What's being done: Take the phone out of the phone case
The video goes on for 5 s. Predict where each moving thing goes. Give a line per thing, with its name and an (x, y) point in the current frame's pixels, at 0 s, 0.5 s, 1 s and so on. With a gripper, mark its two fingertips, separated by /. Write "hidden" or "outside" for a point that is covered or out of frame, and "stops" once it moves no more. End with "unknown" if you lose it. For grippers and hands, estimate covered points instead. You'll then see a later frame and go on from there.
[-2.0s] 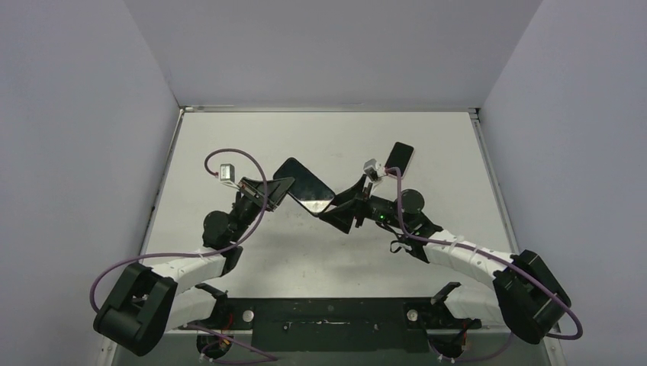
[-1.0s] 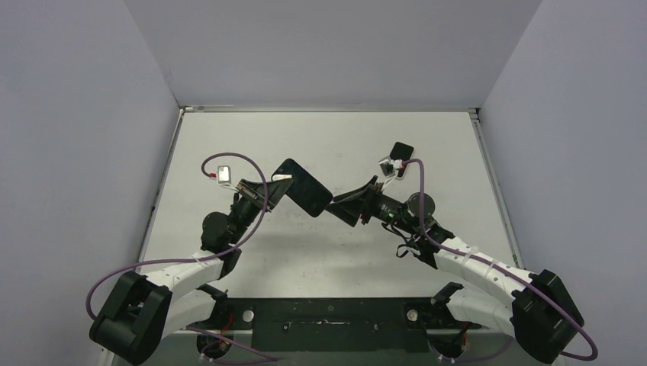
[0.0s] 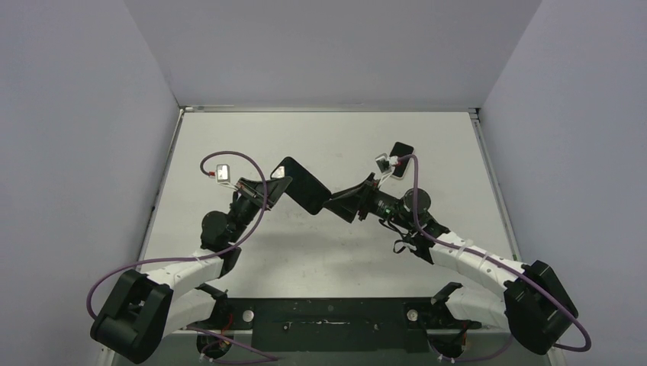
black phone: (301, 186) (303, 184) (304, 183) (303, 182) (304, 185) (312, 197) (316, 192) (324, 179) stops
black phone case: (301, 186) (303, 184) (304, 183) (303, 182) (304, 185) (312, 197) (316, 192) (324, 179) stops
robot's left gripper: (291, 177)/(291, 177) (294, 175)/(294, 174) (296, 173)/(297, 173) (299, 170)/(300, 170) (298, 168)/(299, 168) (309, 178)/(310, 178) (308, 183)/(310, 184) (300, 193)/(306, 195) (313, 207)/(319, 211) (317, 203)/(323, 208) (320, 198)/(324, 201)
robot's right gripper: (324, 203)/(331, 195) (323, 200)/(329, 194) (322, 198)/(327, 195) (320, 202)/(323, 201) (319, 206)/(320, 205) (318, 205)/(317, 203) (321, 199)/(321, 198) (332, 181)/(332, 181) (332, 181)/(332, 181) (330, 182)/(330, 182) (328, 185)/(328, 184)

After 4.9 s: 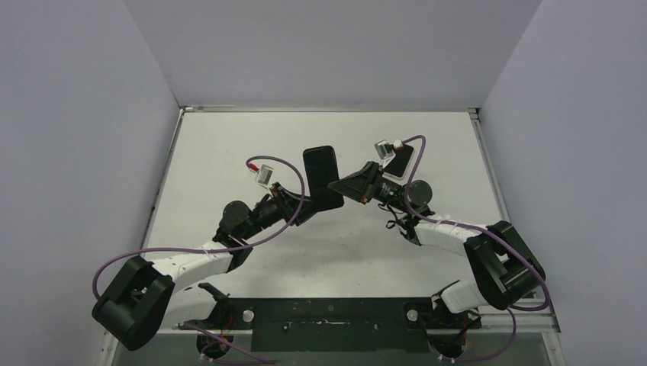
black phone: (323, 179) (323, 181) (323, 203) (345, 199) (353, 200) (357, 200) (357, 200) (348, 186) (335, 172) (319, 174) (319, 175)
black phone case: (323, 179) (323, 180) (304, 150) (300, 163) (297, 172) (294, 178) stops
robot's left gripper: (319, 199)/(323, 202) (321, 195)/(321, 196) (304, 167)/(305, 167) (297, 176)/(299, 176) (293, 187)/(294, 186) (285, 185)/(294, 181) (267, 180)/(285, 175) (244, 161)/(270, 161) (233, 176)/(266, 181) stops
robot's right gripper: (328, 185)/(328, 184) (328, 188)/(328, 188) (329, 207)/(329, 207) (348, 204)/(349, 203) (355, 206)/(357, 205) (360, 205)/(362, 204) (359, 204)/(361, 204) (350, 190)/(352, 191) (337, 175)/(339, 176) (320, 176)/(322, 177) (313, 175)/(322, 179)

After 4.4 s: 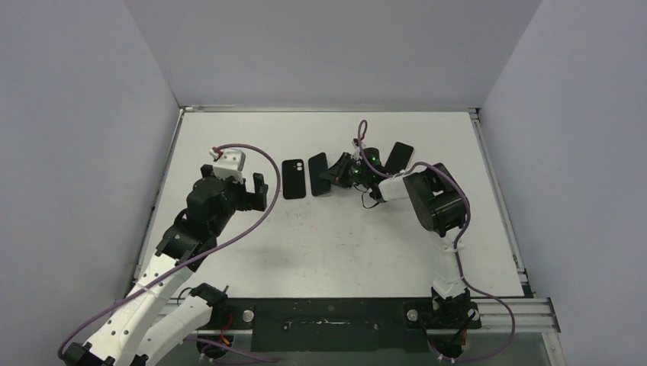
phone in pale pink case: (398, 160) (398, 160) (398, 160) (398, 160) (398, 160) (398, 160) (389, 177) (362, 200) (329, 216) (316, 217) (312, 211)
robot's left gripper: (233, 179)/(266, 185) (235, 179)/(267, 186) (236, 180)/(269, 186) (235, 179)/(268, 187) (235, 179)/(268, 188) (235, 179)/(268, 188) (244, 184)/(275, 193) (271, 198)/(296, 203) (291, 202)/(310, 204) (300, 211)/(309, 210) (308, 203)/(309, 203)
robot's right gripper: (321, 176)/(323, 177) (314, 175)/(321, 180) (322, 179)/(338, 181) (364, 153)/(392, 152) (388, 158)/(415, 164) (387, 159)/(411, 165) (378, 184)/(400, 187) (351, 207)/(373, 203) (315, 226)/(334, 213) (305, 231)/(324, 216) (305, 224)/(325, 208)

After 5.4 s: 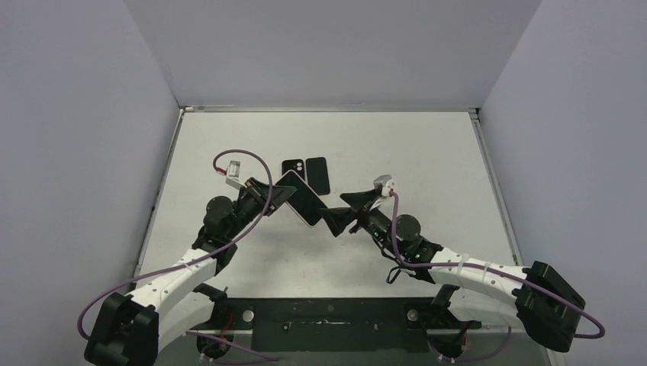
phone in pale pink case: (301, 198) (299, 191) (299, 188) (297, 185) (296, 181) (299, 182) (303, 192) (304, 200) (304, 204) stops
robot's left gripper: (293, 187)/(294, 187) (289, 182)/(289, 180) (289, 180)/(289, 178) (287, 177)/(287, 176) (286, 172)/(286, 171) (294, 175)/(293, 174) (298, 179)/(299, 178) (303, 185)/(304, 185) (306, 190)/(306, 191) stops
robot's right gripper: (320, 208)/(341, 193) (318, 209)/(332, 198) (310, 211)/(316, 204) (309, 207)/(312, 202) (307, 205)/(310, 198) (307, 217)/(308, 213) (318, 219)/(323, 204) (326, 230)/(329, 208) (316, 233)/(316, 221) (315, 234)/(315, 228) (316, 234)/(316, 227)

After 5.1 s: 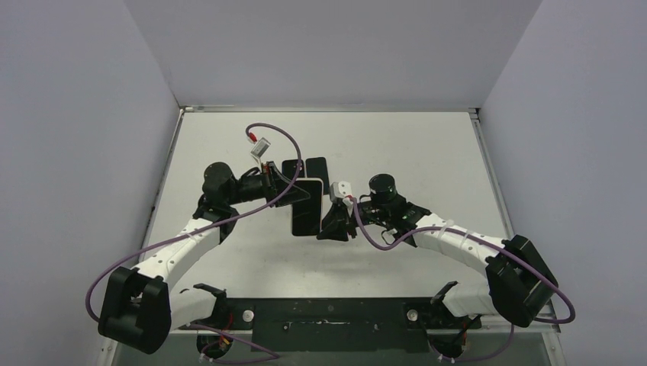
robot's left gripper: (310, 193)/(311, 194) (313, 196)/(313, 197) (311, 199)/(312, 199) (299, 185)/(300, 185) stops
robot's right gripper: (317, 234)/(316, 227) (316, 230)/(316, 224) (327, 221)/(332, 205) (333, 214)/(348, 198) (321, 225)/(330, 219) (319, 220)/(326, 216) (321, 219)/(327, 215) (321, 217)/(327, 213) (320, 217)/(325, 215) (316, 222)/(320, 220) (316, 223)/(319, 220)

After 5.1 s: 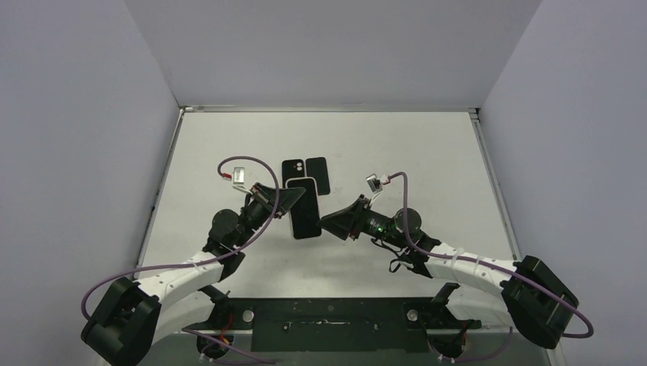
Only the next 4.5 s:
phone in pale pink case: (304, 208) (302, 206) (300, 202) (299, 200) (297, 198) (296, 198) (297, 199) (300, 204) (304, 206) (307, 208)
robot's left gripper: (303, 187)/(304, 187) (300, 186)/(301, 185) (297, 182)/(298, 181) (297, 180)/(298, 180) (296, 177)/(297, 177) (293, 177)/(294, 177) (296, 178)/(297, 178) (302, 184)/(303, 184) (301, 184)/(303, 184) (310, 187)/(311, 188)
robot's right gripper: (317, 221)/(321, 218) (322, 220)/(327, 216) (317, 225)/(322, 223) (314, 225)/(318, 224) (313, 223)/(316, 221) (309, 222)/(312, 221) stops

